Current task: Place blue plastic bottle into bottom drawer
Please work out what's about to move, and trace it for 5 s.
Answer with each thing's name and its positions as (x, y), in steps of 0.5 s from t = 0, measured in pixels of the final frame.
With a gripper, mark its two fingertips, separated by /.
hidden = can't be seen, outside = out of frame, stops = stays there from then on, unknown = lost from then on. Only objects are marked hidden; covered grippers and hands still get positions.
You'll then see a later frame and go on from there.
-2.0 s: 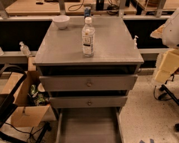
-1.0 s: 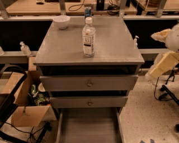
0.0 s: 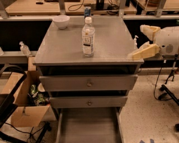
clear plastic bottle with white cap: (88, 39) (88, 39) (88, 39) (88, 39) (88, 38) (87, 38) (84, 35) (83, 36) (82, 36) (81, 31) (84, 31)
white gripper with yellow fingers: (128, 57)/(141, 28) (122, 52)/(137, 24) (116, 47)/(132, 21) (107, 40)/(123, 18) (95, 38)/(108, 19) (84, 38)/(94, 23) (77, 36)/(83, 27) (76, 37)/(82, 28) (75, 36)/(81, 28) (74, 31)/(80, 23) (76, 33)/(83, 22)

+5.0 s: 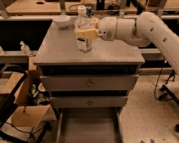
clear plastic bottle with white cap: (84, 31) (92, 54) (101, 78) (107, 84) (105, 92) (107, 101) (107, 108) (104, 110) (98, 113) (91, 117) (87, 120)
white gripper with yellow fingers: (76, 33)/(83, 22) (85, 58)/(93, 44) (94, 83)/(102, 67) (100, 88)/(108, 74) (99, 96)/(107, 82) (102, 106)/(107, 92) (102, 113)/(107, 100) (100, 114)/(104, 101) (94, 117)/(98, 105) (87, 121)/(91, 110) (84, 124)/(87, 113)

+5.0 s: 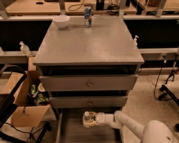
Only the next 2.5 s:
clear plastic bottle with white cap: (87, 120) (85, 124) (84, 130) (84, 130) (83, 129) (83, 128)
white gripper with yellow fingers: (84, 124)/(87, 113) (81, 128)/(85, 117) (81, 133)/(84, 123) (80, 133)/(83, 123) (79, 134)/(83, 121) (79, 135)/(82, 120)

